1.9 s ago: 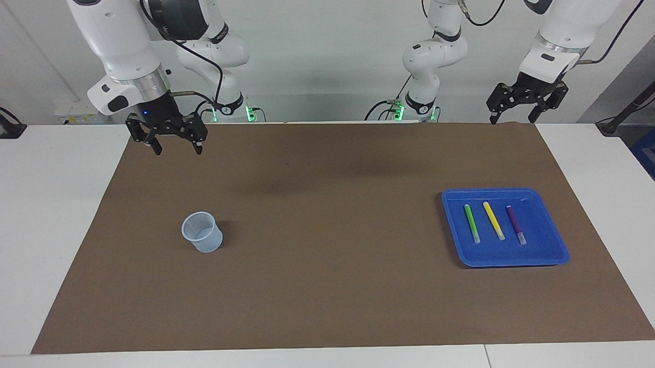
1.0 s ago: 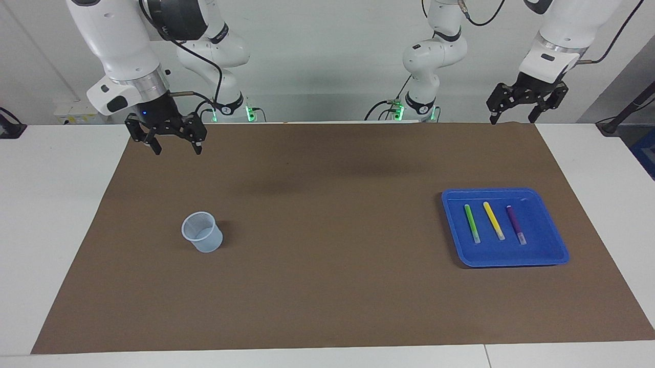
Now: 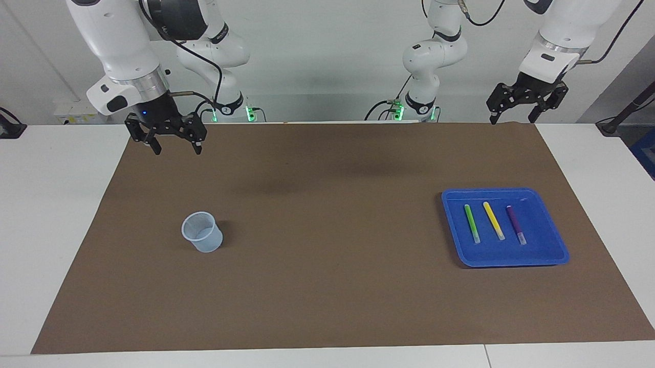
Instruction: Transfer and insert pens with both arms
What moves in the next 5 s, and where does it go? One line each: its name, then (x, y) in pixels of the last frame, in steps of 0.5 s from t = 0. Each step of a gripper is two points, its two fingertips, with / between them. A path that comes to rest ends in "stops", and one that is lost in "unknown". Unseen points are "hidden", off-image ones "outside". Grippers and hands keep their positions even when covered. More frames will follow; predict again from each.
robot's left gripper: (495, 121)/(531, 120) (495, 121)/(531, 120) (495, 121)/(531, 120) (495, 121)/(531, 120) (495, 121)/(531, 120) (528, 122)/(562, 117) (521, 173)/(551, 169) (526, 223)/(552, 220) (510, 231)/(529, 230) (513, 231)/(522, 230) (518, 227)/(523, 227)

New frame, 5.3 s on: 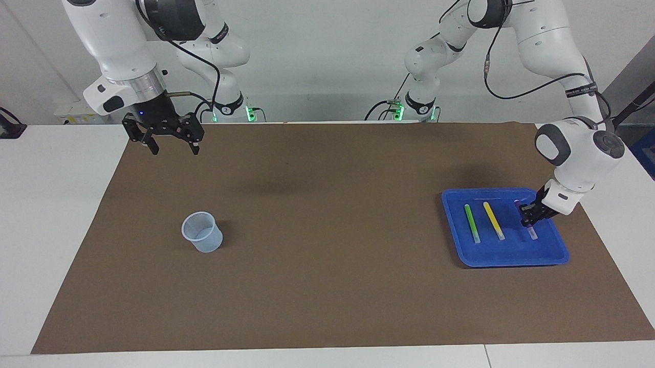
purple pen: (526, 220) (507, 212) (481, 209) (447, 214) (408, 224) (387, 229) (369, 226) (356, 223) stops
robot's left gripper: (526, 225)/(530, 224) (512, 217)/(516, 215) (478, 215)/(480, 213) (436, 223)/(437, 219) (412, 233)/(411, 228) (387, 237)/(385, 233) (371, 234)/(369, 230) (359, 231)/(357, 227) (361, 232)/(359, 228) (361, 232)/(359, 227) (369, 238)/(359, 215)
robot's right gripper: (158, 152)/(195, 152) (160, 153)/(198, 153) (181, 171)/(216, 168) (221, 188)/(252, 187) (280, 190)/(307, 190) (312, 200)/(337, 199) (330, 211)/(354, 209) (339, 218)/(357, 216) (343, 222)/(348, 221) stops

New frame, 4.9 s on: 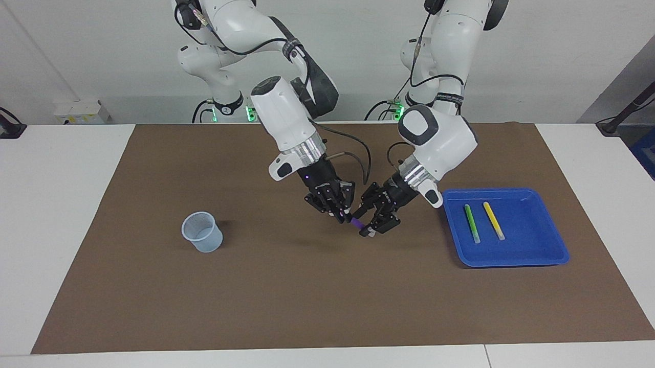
purple pen: (357, 224) (344, 224) (301, 216) (255, 218) (209, 221) (194, 224) (203, 233) (204, 238) (205, 237) stops
robot's left gripper: (365, 237)/(357, 218) (380, 234)/(372, 212) (406, 228)/(406, 212) (430, 219)/(441, 208) (474, 219)/(496, 212) (503, 230)/(524, 229) (496, 236)/(516, 237) (505, 239)/(525, 240) (507, 241)/(531, 244) (505, 242)/(527, 244) (514, 243)/(516, 243)
robot's right gripper: (343, 221)/(349, 221) (335, 223)/(341, 222) (286, 215)/(293, 214) (217, 219)/(224, 217) (180, 222)/(187, 221) (184, 220)/(191, 218) (176, 219)/(199, 213) (169, 219)/(205, 209) (183, 210)/(218, 205) (227, 195)/(259, 191) (268, 185)/(298, 183)

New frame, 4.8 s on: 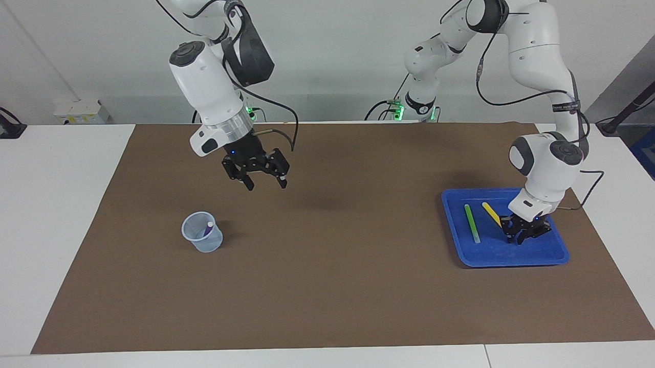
yellow pen: (496, 219) (494, 216) (493, 215) (493, 215) (497, 212) (501, 207) (467, 211) (422, 217) (377, 224) (361, 225) (352, 221)
robot's left gripper: (510, 242)/(521, 243) (508, 236)/(508, 237) (505, 231)/(516, 231) (501, 229)/(527, 228) (499, 225)/(508, 224) (502, 217)/(507, 217) (480, 216)/(483, 214) (426, 220)/(427, 216) (373, 238)/(372, 233) (368, 237)/(366, 232) (356, 232)/(354, 227)
robot's right gripper: (250, 189)/(280, 187) (286, 183)/(316, 181) (286, 186)/(315, 185) (286, 186)/(315, 185) (286, 186)/(315, 185) (286, 186)/(315, 185) (285, 186)/(315, 185) (285, 187)/(314, 185) (303, 186)/(329, 186) (318, 193)/(343, 192) (320, 209)/(342, 207)

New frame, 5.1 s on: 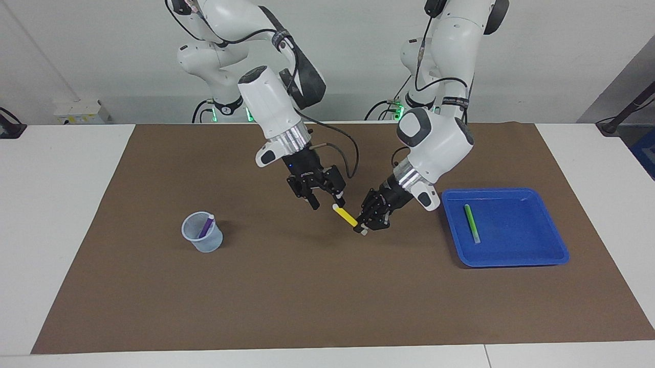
yellow pen: (350, 220) (348, 219) (349, 219) (348, 219) (336, 218) (295, 211) (242, 205) (197, 206) (185, 210) (191, 213) (197, 217)
robot's left gripper: (355, 232)/(354, 227) (355, 232)/(354, 227) (357, 232)/(356, 228) (357, 233)/(355, 227) (367, 237)/(366, 215) (415, 227)/(429, 212) (455, 224)/(482, 221) (486, 225)/(514, 229) (473, 227)/(498, 231) (471, 229)/(483, 231) (480, 230)/(485, 230)
robot's right gripper: (322, 210)/(342, 208) (330, 211)/(345, 209) (337, 211)/(346, 210) (339, 211)/(344, 210) (327, 212)/(333, 211) (258, 201)/(265, 200) (212, 199)/(219, 199) (177, 206)/(185, 206) (182, 207)/(189, 207) (190, 210)/(196, 209) (190, 214)/(202, 212)

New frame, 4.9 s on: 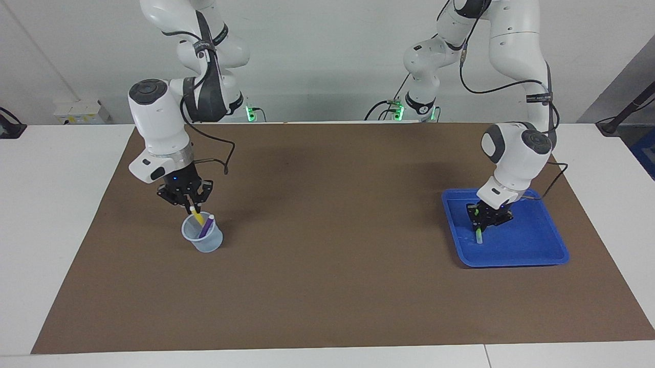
yellow pen: (196, 216) (197, 222) (198, 228) stops
green pen: (478, 224) (465, 215) (452, 207) (436, 202) (409, 208) (382, 214) (362, 216) (356, 216) stops
robot's left gripper: (477, 230)/(482, 231) (507, 215)/(513, 215) (467, 209)/(471, 207) (430, 210)/(432, 207) (399, 220)/(398, 216) (378, 226)/(377, 222) (360, 223)/(359, 219) (360, 223)/(359, 219) (360, 223)/(359, 219) (363, 225)/(362, 221) (364, 228)/(358, 214)
robot's right gripper: (191, 212)/(198, 211) (188, 216)/(219, 213) (209, 213)/(241, 210) (261, 208)/(290, 208) (295, 211)/(318, 215) (317, 209)/(337, 214) (337, 208)/(355, 212) (342, 212)/(354, 214) (344, 212)/(355, 215) (349, 213)/(354, 214) (341, 216)/(345, 217)

